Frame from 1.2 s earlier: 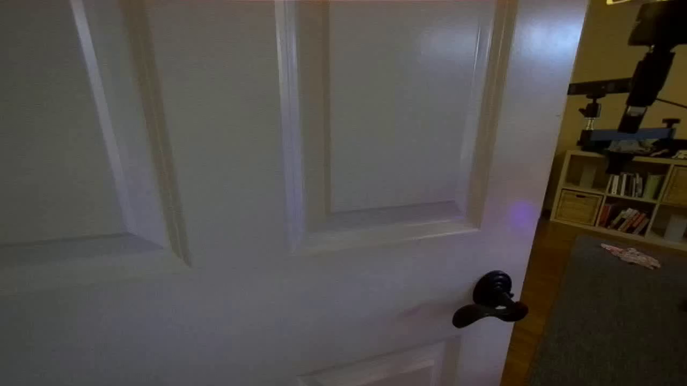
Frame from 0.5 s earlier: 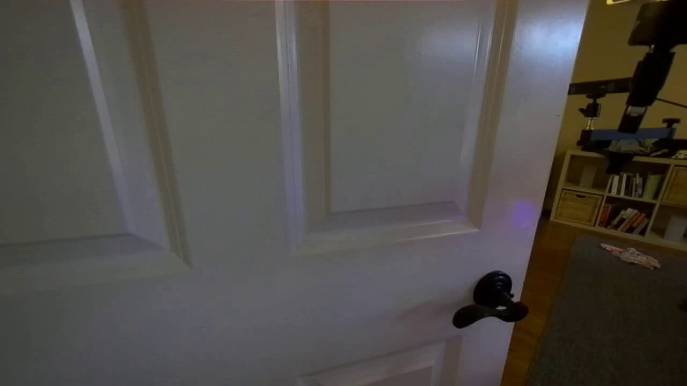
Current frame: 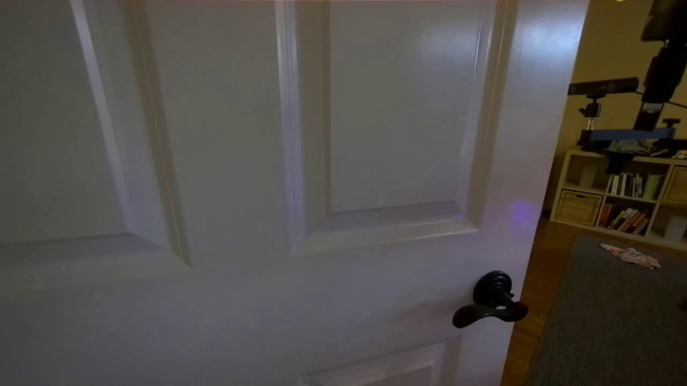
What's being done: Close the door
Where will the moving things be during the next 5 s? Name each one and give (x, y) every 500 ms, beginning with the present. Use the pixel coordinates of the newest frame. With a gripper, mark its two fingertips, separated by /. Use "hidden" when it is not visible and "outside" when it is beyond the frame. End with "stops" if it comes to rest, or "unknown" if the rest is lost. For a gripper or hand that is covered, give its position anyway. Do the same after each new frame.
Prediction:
white paneled door: (275, 188) (275, 188) (275, 188) (275, 188) (275, 188) (272, 188) (258, 189) (237, 189) (221, 189) (209, 190) (199, 191)
black robot gripper: (642, 131)/(644, 129) outside outside (636, 68)/(639, 67) (580, 68)/(583, 67) (551, 58)/(553, 57) (519, 63)/(521, 62) (482, 68)/(484, 67) (465, 72)/(467, 71) (447, 79)/(449, 78) (421, 90)/(424, 89)

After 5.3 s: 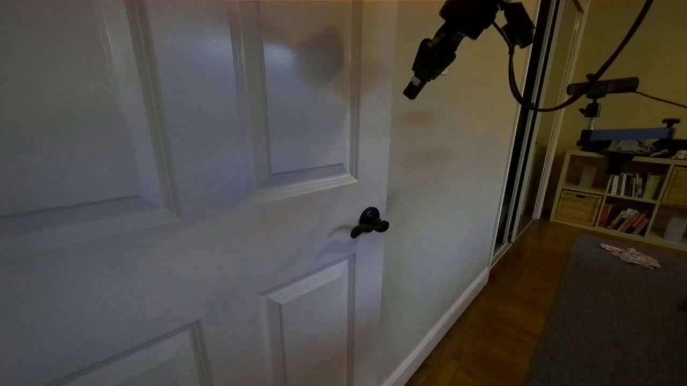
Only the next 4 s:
black robot gripper: (408, 96)/(410, 95) (388, 106)/(390, 104) (376, 115)/(379, 114) (366, 125)/(368, 124) (363, 126)/(366, 125) (362, 127)/(364, 126) (370, 130)/(372, 129) (431, 139)/(433, 137) (513, 154)/(515, 152)

